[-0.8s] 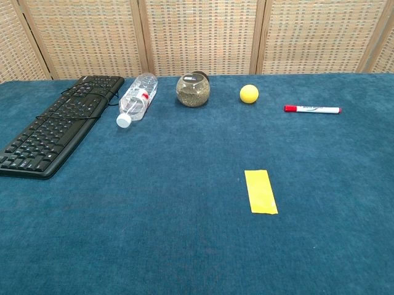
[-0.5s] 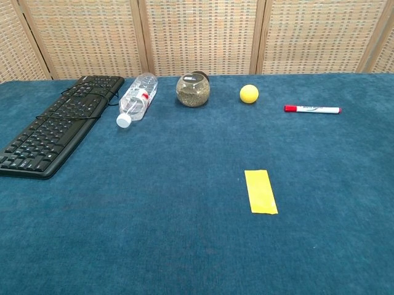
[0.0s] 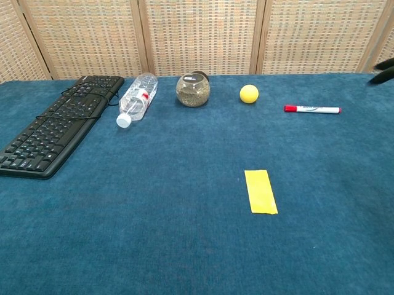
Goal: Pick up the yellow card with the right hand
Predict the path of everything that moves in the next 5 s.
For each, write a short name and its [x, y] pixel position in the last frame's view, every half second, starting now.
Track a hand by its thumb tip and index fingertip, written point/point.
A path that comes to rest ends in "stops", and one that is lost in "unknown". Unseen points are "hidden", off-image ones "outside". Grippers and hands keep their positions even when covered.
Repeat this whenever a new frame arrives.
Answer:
yellow card: [261, 192] [261, 192] [261, 192] [261, 192] [260, 189] [260, 189] [260, 190] [259, 189] [258, 187] [256, 177] [250, 125]
right robot hand: [393, 132]/[370, 82] [298, 202]/[257, 157] [281, 214]/[247, 175] [272, 217]/[240, 182] [268, 208]/[241, 176] [274, 206]/[245, 169] [276, 208]/[246, 171] [267, 204]/[252, 186] [263, 198]/[259, 193] [258, 175]/[257, 170] [251, 117]/[251, 112]

